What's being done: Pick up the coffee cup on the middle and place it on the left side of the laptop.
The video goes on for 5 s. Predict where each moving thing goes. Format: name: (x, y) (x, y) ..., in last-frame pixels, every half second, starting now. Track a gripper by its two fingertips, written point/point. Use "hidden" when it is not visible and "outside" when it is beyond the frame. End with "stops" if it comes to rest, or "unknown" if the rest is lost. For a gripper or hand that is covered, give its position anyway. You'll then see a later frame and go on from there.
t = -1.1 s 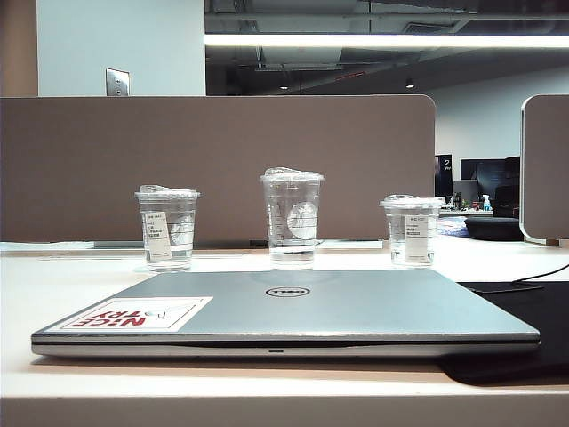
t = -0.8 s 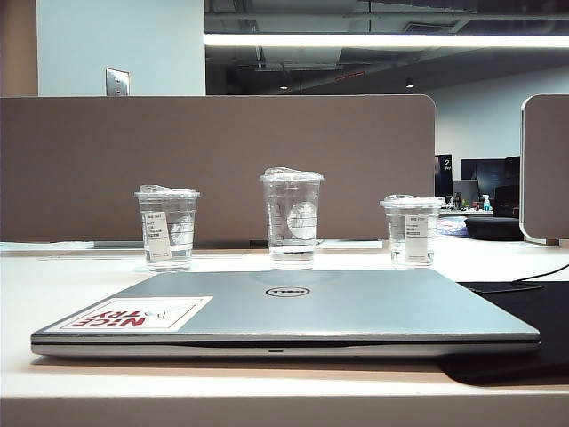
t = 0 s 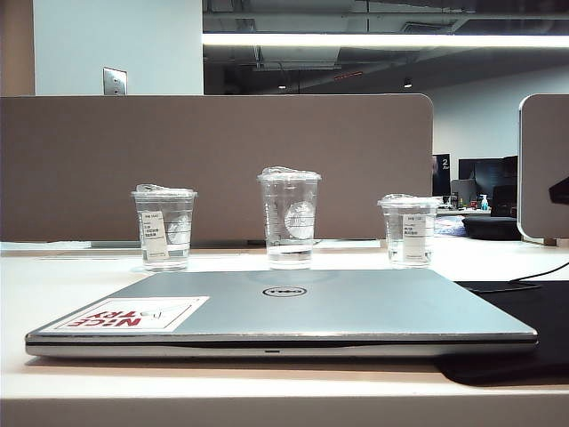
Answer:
tall clear lidded Starbucks cup: (291, 219) (291, 219) (291, 219) (291, 219) (291, 219) (290, 218) (284, 208) (267, 169) (159, 175) (58, 206) (70, 227)
robot's left gripper: outside (159, 142)/(194, 139) (238, 193)/(283, 190) (261, 231)/(304, 229) (272, 236)/(313, 235) (276, 227)/(317, 227) (284, 230)/(313, 231) (267, 178)/(296, 177) (132, 170)/(171, 171) (54, 241)/(101, 238) (54, 245)/(117, 240)
robot's right gripper: (555, 196)/(555, 196) (549, 201)/(549, 201) (550, 200)/(550, 200) (550, 200)/(550, 200) (550, 200)/(550, 200) (550, 200)/(550, 200) (549, 205)/(549, 205) (549, 204)/(549, 204) (550, 196)/(550, 196) (550, 194)/(550, 194) (541, 193)/(541, 193)

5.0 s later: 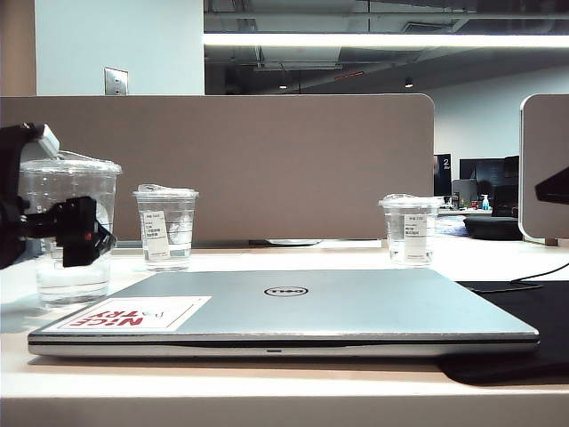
robot's left gripper: (54, 243)/(118, 239) (6, 198)/(74, 192) (53, 111)/(53, 111) outside outside outside outside outside outside outside outside
robot's right gripper: (538, 193)/(538, 193) (497, 189)/(497, 189) (559, 180)/(559, 180) outside outside stops

